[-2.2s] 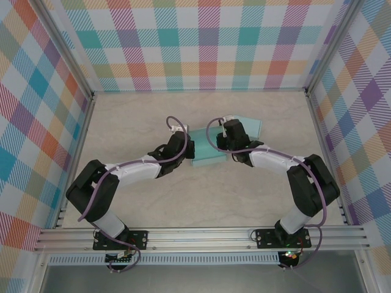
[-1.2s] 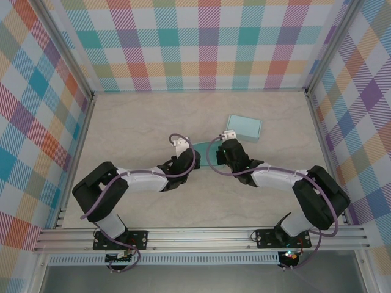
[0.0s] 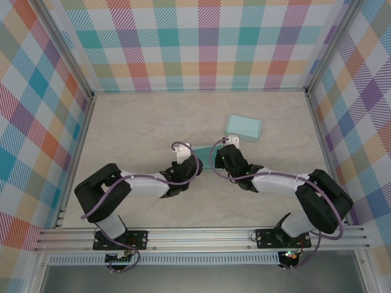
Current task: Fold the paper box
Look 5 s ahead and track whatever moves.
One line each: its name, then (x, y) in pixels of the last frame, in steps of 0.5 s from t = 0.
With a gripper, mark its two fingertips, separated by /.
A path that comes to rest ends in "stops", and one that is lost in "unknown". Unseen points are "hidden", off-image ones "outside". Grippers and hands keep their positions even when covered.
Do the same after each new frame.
robot's left gripper: (190, 156)/(190, 156) (189, 160)/(190, 160) (183, 165)/(189, 165) (175, 170)/(189, 171) (158, 163)/(172, 163) (175, 137)/(189, 138) (193, 144)/(205, 146) (194, 153)/(205, 155) (192, 154)/(203, 157) (190, 152)/(202, 155) (183, 149)/(194, 150)
robot's right gripper: (219, 151)/(221, 151) (218, 153)/(220, 153) (221, 160)/(222, 160) (220, 160)/(222, 160) (220, 162)/(223, 162) (219, 165)/(228, 164) (217, 165)/(237, 162) (225, 162)/(247, 162) (227, 158)/(247, 162) (224, 161)/(239, 164) (223, 159)/(230, 160)

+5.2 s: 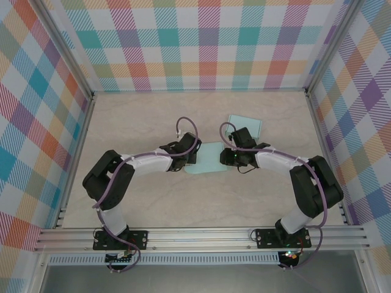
light teal paper box: (206, 158) (209, 162) (208, 163) (209, 162) (209, 160) (209, 160) (207, 162) (202, 167) (198, 172) stops
robot's left gripper: (182, 152)/(191, 153) (189, 150)/(196, 150) (161, 143)/(183, 140) (116, 161)/(137, 150) (109, 166)/(129, 154) (110, 166)/(131, 154) (124, 151)/(148, 145) (140, 134)/(157, 133) (169, 135)/(177, 145) (176, 145)/(178, 154) (178, 139)/(181, 150)
robot's right gripper: (222, 159)/(227, 160) (219, 170)/(225, 171) (215, 174)/(227, 169) (202, 183)/(210, 172) (205, 177)/(211, 168) (210, 168)/(210, 167) (203, 168)/(203, 168) (204, 168)/(204, 168) (201, 169)/(204, 166) (199, 166)/(206, 161) (203, 161)/(213, 155)

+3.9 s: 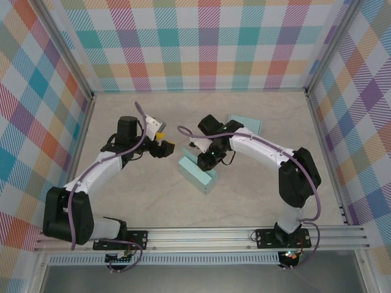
light teal paper box: (198, 172) (197, 172) (197, 173) (197, 174) (197, 174) (198, 172) (200, 170) (201, 168) (203, 163) (206, 163) (207, 164)
robot's left gripper: (164, 135)/(174, 144) (176, 142)/(179, 152) (177, 140)/(180, 151) (183, 146)/(185, 157) (183, 150)/(184, 156) (183, 152)/(183, 155) (184, 153)/(184, 156) (185, 152)/(185, 152) (185, 153)/(185, 153) (186, 155)/(186, 156) (187, 156)/(187, 156)
robot's right gripper: (202, 168)/(204, 167) (199, 167)/(206, 162) (201, 160)/(210, 154) (211, 167)/(222, 162) (210, 170)/(219, 168) (211, 170)/(220, 168) (213, 172)/(220, 171) (217, 170)/(220, 168) (220, 159)/(225, 156) (220, 153)/(230, 150) (224, 152)/(233, 149)

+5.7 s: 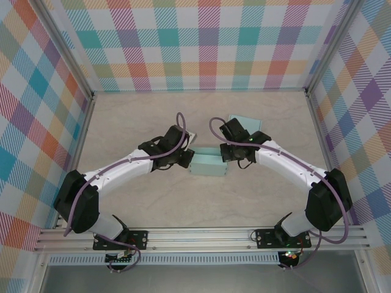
light teal paper box: (208, 162) (205, 157) (205, 157) (202, 157) (201, 157) (201, 155) (200, 150) (200, 145) stops
robot's left gripper: (189, 155)/(189, 155) (185, 144)/(188, 145) (185, 143)/(186, 143) (183, 145)/(183, 145) stops
robot's right gripper: (227, 152)/(228, 152) (224, 150)/(224, 150) (222, 150)/(224, 149) (220, 151)/(222, 151) (219, 151)/(221, 150) (218, 150)/(222, 150) (217, 147)/(226, 146) (218, 129)/(225, 124) (211, 126)/(215, 120) (212, 129)/(215, 125) (213, 128)/(213, 128)

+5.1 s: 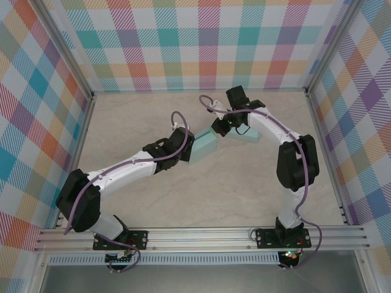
robot's left gripper: (182, 145)/(182, 145) (181, 144)/(182, 144) (181, 143)/(182, 143) (180, 142)/(180, 142) (181, 144)/(181, 144) (182, 146)/(182, 146) (181, 147)/(181, 147) (182, 149)/(182, 149) (182, 151)/(182, 151) (171, 151)/(189, 149) (154, 146)/(174, 137)
robot's right gripper: (213, 128)/(213, 128) (214, 131)/(214, 130) (215, 135)/(216, 135) (216, 136)/(216, 136) (217, 140)/(217, 140) (216, 140)/(216, 140) (215, 140)/(215, 140) (215, 139)/(215, 139) (216, 144)/(216, 144) stops

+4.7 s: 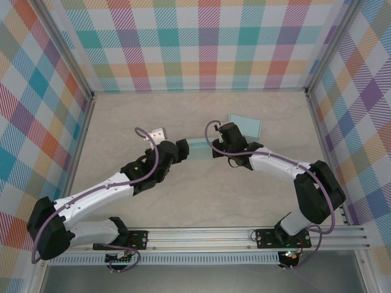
robot's left gripper: (160, 147)/(181, 141) (157, 149)/(176, 141) (163, 151)/(182, 143) (166, 151)/(183, 142) (169, 150)/(185, 142) (173, 149)/(185, 142) (174, 148)/(184, 142) stops
robot's right gripper: (215, 144)/(215, 144) (215, 145)/(216, 145) (216, 145)/(216, 145) (216, 146)/(216, 146) (216, 146)/(216, 146) (215, 147)/(219, 146) (207, 151)/(226, 148) (206, 137)/(227, 138) (202, 143)/(221, 145) (205, 144)/(217, 146) (207, 145)/(214, 146)

